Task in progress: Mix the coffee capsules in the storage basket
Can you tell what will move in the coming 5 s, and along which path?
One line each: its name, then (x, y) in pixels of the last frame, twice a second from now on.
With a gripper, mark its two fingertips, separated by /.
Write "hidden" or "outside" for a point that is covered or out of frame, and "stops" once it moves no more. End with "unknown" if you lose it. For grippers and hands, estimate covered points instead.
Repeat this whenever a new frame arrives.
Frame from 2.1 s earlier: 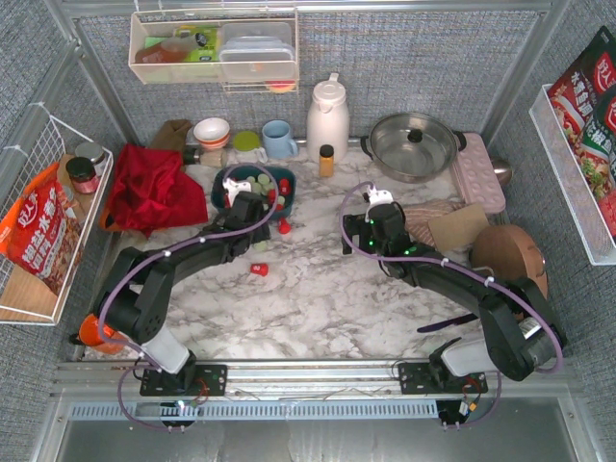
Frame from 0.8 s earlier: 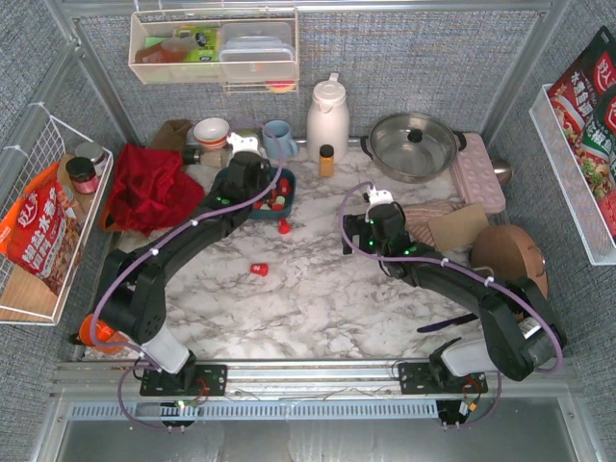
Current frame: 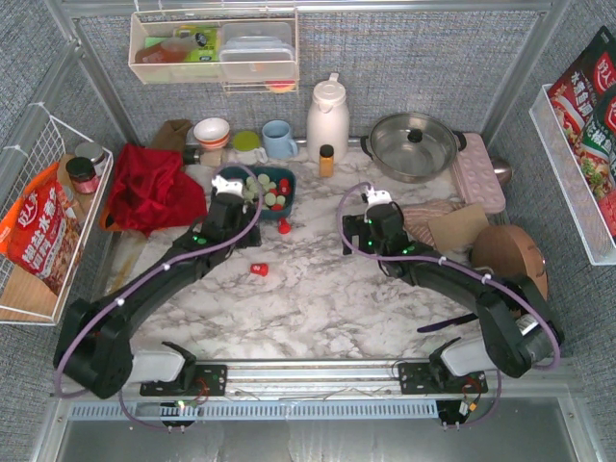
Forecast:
red coffee capsule: (259, 269) (259, 269) (259, 269) (259, 269) hidden hidden hidden hidden (262, 194) stops
robot's left gripper: (236, 233)/(260, 231) (238, 278)/(267, 275) (243, 274)/(270, 275) (245, 269)/(265, 271) (247, 263)/(268, 266) (251, 234)/(267, 235) (249, 178)/(266, 177) (227, 199)/(256, 193) (223, 232)/(251, 226) (220, 236)/(249, 231) (221, 239)/(249, 234)
robot's right gripper: (343, 238)/(374, 233) (343, 239)/(373, 234) (341, 239)/(371, 233) (341, 239)/(371, 234) (340, 239)/(370, 234) (340, 241)/(370, 235) (341, 242)/(370, 236) (312, 235)/(339, 226) (272, 224)/(295, 218) (270, 228)/(289, 223) (276, 226)/(288, 224)

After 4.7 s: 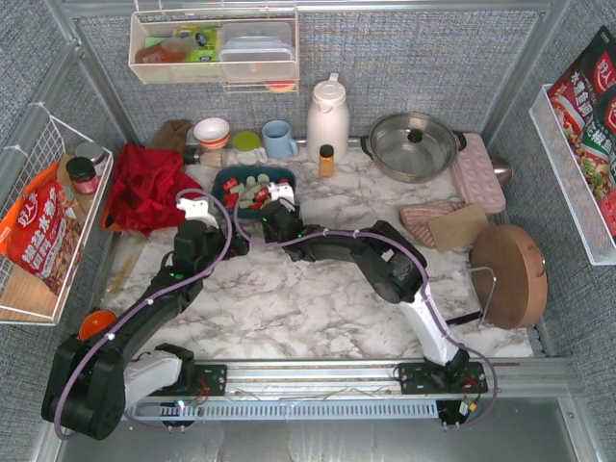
red coffee capsule: hidden hidden (283, 245) (288, 244) (294, 241) (295, 240) hidden hidden hidden hidden (277, 179)
robot's left gripper: (220, 238)/(249, 233) (221, 239)/(249, 234) (231, 234)/(257, 229) (259, 232)/(273, 229) (282, 238)/(292, 238) (288, 233)/(290, 233) (269, 190)/(275, 189) (270, 176)/(276, 176) (266, 174)/(277, 173) (251, 176)/(278, 172) (211, 211)/(243, 207)
robot's right gripper: (271, 227)/(289, 223) (276, 228)/(287, 226) (279, 248)/(287, 240) (276, 250)/(280, 238) (282, 244)/(287, 231) (281, 257)/(294, 224) (308, 239)/(329, 211) (322, 237)/(345, 211) (322, 238)/(344, 213) (346, 228)/(375, 210) (400, 245)/(432, 240)

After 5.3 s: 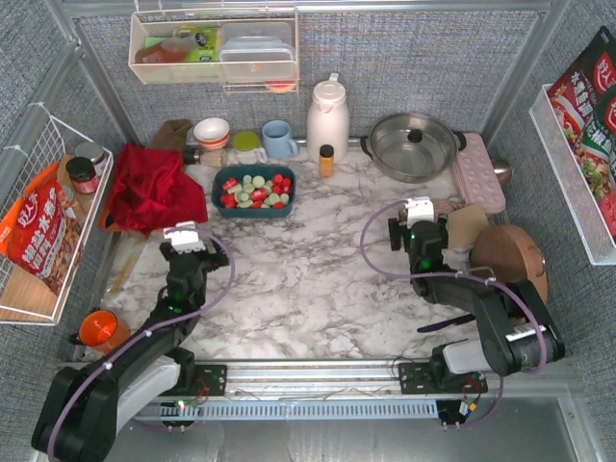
robot's left gripper: (187, 244)/(219, 238) (163, 250)/(196, 238) (178, 234)/(210, 231) (150, 261)/(182, 251) (149, 235)/(180, 224) (154, 233)/(185, 224) stops

